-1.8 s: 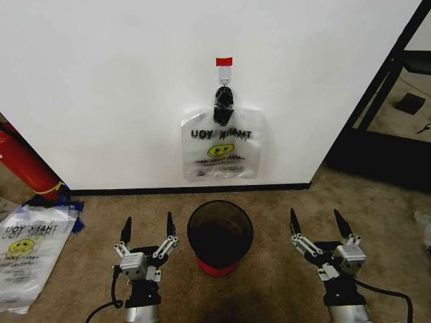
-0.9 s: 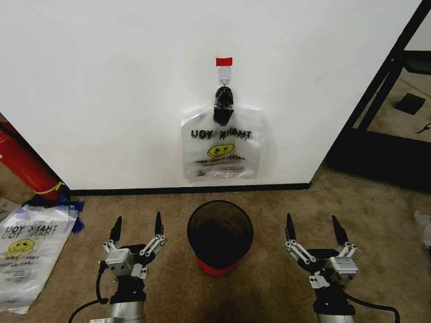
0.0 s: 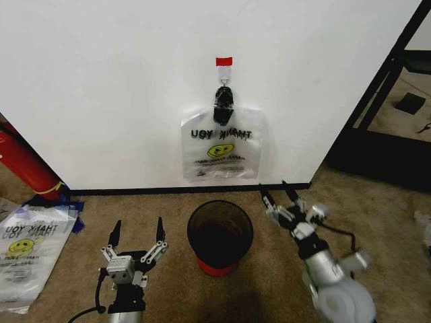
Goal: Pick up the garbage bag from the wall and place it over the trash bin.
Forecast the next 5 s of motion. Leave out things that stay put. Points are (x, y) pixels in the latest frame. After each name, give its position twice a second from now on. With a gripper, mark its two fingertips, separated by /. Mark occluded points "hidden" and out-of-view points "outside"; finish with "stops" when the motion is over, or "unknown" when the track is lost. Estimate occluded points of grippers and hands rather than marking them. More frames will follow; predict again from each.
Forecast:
clear plastic bag with blue handles: (222, 143) (222, 143) (222, 143) (222, 143) (222, 143) (222, 143) (222, 143) (223, 144) (226, 151) (232, 162) (238, 170)
robot's left gripper: (122, 221)/(159, 218) (122, 226)/(160, 222) (114, 227)/(153, 223) (113, 226)/(151, 222) (111, 225)/(149, 220) (113, 226)/(152, 221) (114, 226)/(152, 221) (113, 224)/(152, 219) (119, 223)/(158, 218) (125, 222)/(162, 218) (130, 221)/(167, 218)
robot's right gripper: (284, 185)/(264, 189) (260, 144)/(250, 142) (235, 124)/(225, 122) (230, 121)/(221, 117) (227, 117)/(218, 113) (225, 114)/(222, 112) (225, 113)/(225, 113) (227, 127)/(227, 127) (229, 156)/(229, 156) (235, 179)/(235, 179) (242, 199)/(242, 199)

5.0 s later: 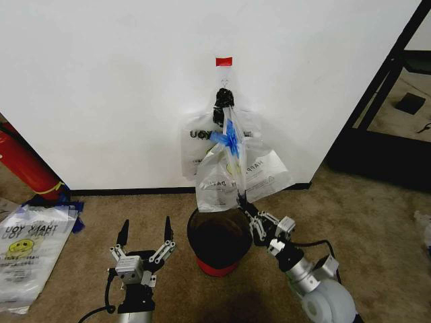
clear plastic bag with blue handles: (238, 170) (237, 170) (242, 171) (238, 172) (238, 175) (240, 162) (240, 161) (239, 161) (238, 161) (241, 160) (234, 159)
robot's left gripper: (130, 221)/(167, 218) (130, 222)/(167, 219) (131, 223)/(166, 219) (132, 223)/(167, 219) (134, 225)/(169, 222) (153, 218)/(188, 218) (199, 194)/(230, 203) (227, 176)/(252, 185) (225, 169)/(247, 177) (234, 168)/(247, 173) (239, 167)/(244, 168)
robot's right gripper: (242, 199)/(242, 199) (244, 217)/(244, 217) (245, 235)/(245, 235) (248, 248)/(248, 248) (249, 250)/(249, 250) (262, 203)/(261, 203) (266, 204)/(266, 204) (268, 206)/(268, 206) stops

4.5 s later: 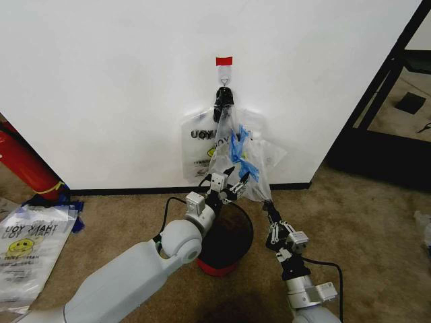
clear plastic bag with blue handles: (241, 160) (234, 159) (227, 158) (222, 157) (222, 156) (222, 156) (223, 156) (224, 157) (228, 161) (231, 168) (234, 175)
robot's left gripper: (234, 168)/(247, 173) (239, 167)/(244, 168) (230, 168)/(230, 168) (228, 170)/(228, 170) (225, 169)/(225, 169) (223, 168)/(223, 168) (225, 169)/(225, 169) (223, 167)/(223, 167) (210, 167)/(210, 167) (204, 190)/(204, 190) (204, 186)/(204, 186)
robot's right gripper: (269, 206)/(269, 206) (270, 207)/(270, 207) (273, 203)/(271, 203) (291, 180)/(273, 186) (273, 160)/(251, 174) (248, 158)/(230, 173) (236, 163)/(228, 169) (236, 167)/(235, 167) (256, 159)/(256, 159) (252, 193)/(252, 193) (260, 190)/(260, 190)

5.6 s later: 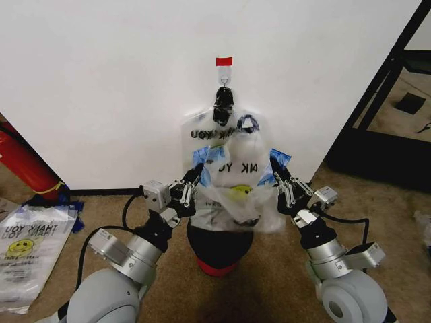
clear plastic bag with blue handles: (238, 184) (233, 188) (229, 192) (222, 201) (217, 213) (218, 221) (221, 227) (224, 232) (223, 239) stops
robot's left gripper: (200, 166)/(200, 166) (195, 170)/(195, 170) (194, 181)/(194, 181) (176, 178)/(177, 178) (184, 208)/(184, 208) (176, 228)/(176, 228) (173, 242)/(173, 242) (178, 248)/(178, 248) (178, 255)/(178, 255) (180, 247)/(180, 247) (182, 250)/(182, 250)
robot's right gripper: (273, 161)/(273, 161) (263, 165)/(263, 165) (259, 160)/(258, 160) (238, 181)/(238, 181) (235, 209)/(235, 209) (251, 227)/(250, 227) (261, 240)/(260, 240) (264, 250)/(264, 250) (262, 256)/(261, 256) (260, 246)/(260, 246) (260, 249)/(260, 249)

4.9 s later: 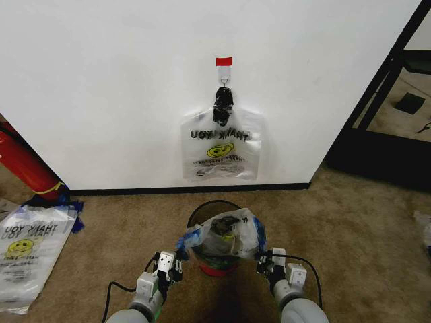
robot's left gripper: (182, 250)/(182, 250) (179, 251)/(179, 251) (178, 251)/(178, 251) (178, 251)/(181, 252) (167, 258)/(186, 264) (166, 253)/(196, 263) (166, 217)/(194, 223) (187, 204)/(210, 214) (189, 191)/(209, 201) (200, 199)/(217, 210) (204, 204)/(212, 209)
robot's right gripper: (260, 250)/(260, 250) (257, 253)/(256, 253) (260, 250)/(260, 250) (260, 248)/(257, 248) (276, 250)/(258, 249) (299, 242)/(271, 242) (328, 224)/(295, 224) (335, 218)/(298, 223) (357, 231)/(317, 230) stops

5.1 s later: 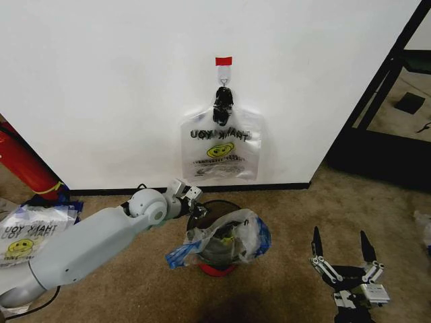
clear plastic bag with blue handles: (222, 240) (228, 243) (213, 238) (213, 226) (217, 220) stops
black mesh bin with red base: (220, 236) (223, 238) (203, 230) (200, 226) (204, 222) stops
robot's left gripper: (205, 206)/(210, 209) (207, 209)/(208, 209) (184, 207)/(185, 207) (169, 220)/(169, 219) (178, 220)/(179, 219) (174, 227)/(175, 227) (173, 221)/(181, 217) (159, 197)/(184, 195) (190, 181)/(219, 190) (207, 187)/(230, 198) (205, 193)/(214, 196)
robot's right gripper: (359, 232)/(319, 230) (353, 234)/(314, 232) (344, 229)/(306, 227) (335, 225)/(298, 223) (329, 224)/(293, 222) (323, 225)/(287, 224) (321, 221)/(284, 220) (325, 214)/(288, 212) (309, 208)/(278, 207) (310, 212)/(278, 211) (306, 210)/(275, 209)

